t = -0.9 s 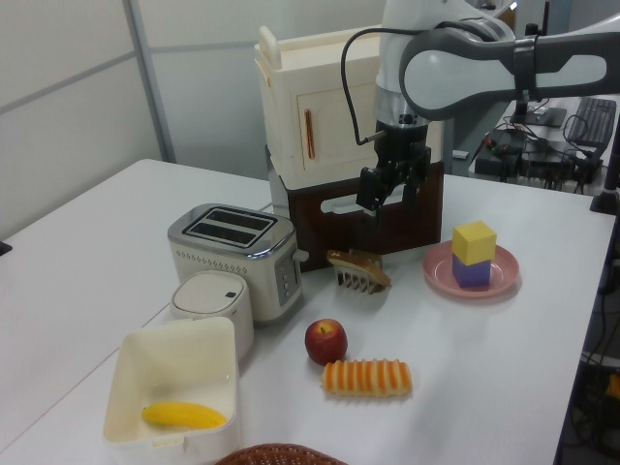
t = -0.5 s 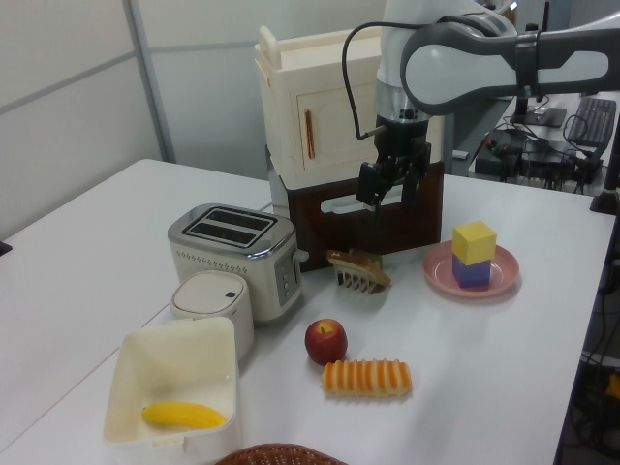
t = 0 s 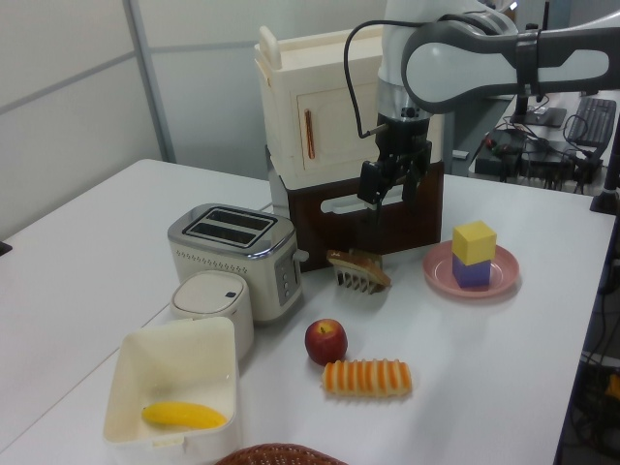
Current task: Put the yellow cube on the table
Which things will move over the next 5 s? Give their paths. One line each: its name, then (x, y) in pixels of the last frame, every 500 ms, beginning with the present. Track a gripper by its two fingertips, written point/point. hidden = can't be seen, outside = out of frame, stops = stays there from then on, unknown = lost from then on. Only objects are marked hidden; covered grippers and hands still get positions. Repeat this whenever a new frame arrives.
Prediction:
gripper: (407, 201)/(374, 219) (407, 201)/(375, 220) (409, 201)/(377, 219) (413, 205)/(381, 223) (416, 207)/(385, 226) (422, 203)/(389, 221) (452, 181)/(414, 194) (460, 174)/(422, 185) (493, 171)/(453, 180) (504, 194)/(465, 205) (498, 203)/(460, 214)

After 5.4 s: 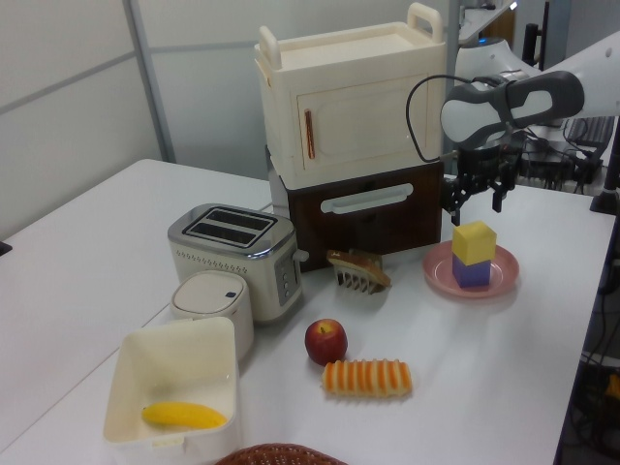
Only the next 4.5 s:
yellow cube: (474, 242) (474, 242) (474, 242) (474, 242) (473, 241) (449, 242) (426, 247) (411, 259) (409, 279) (412, 289)
gripper: (495, 211)/(458, 223) (494, 219)/(456, 233) (491, 223)/(454, 237) (492, 229)/(457, 243) (484, 233)/(461, 242) (476, 232)/(453, 241) (433, 235)/(412, 247) (417, 249)/(397, 262) (417, 249)/(392, 265) (421, 244)/(389, 265)

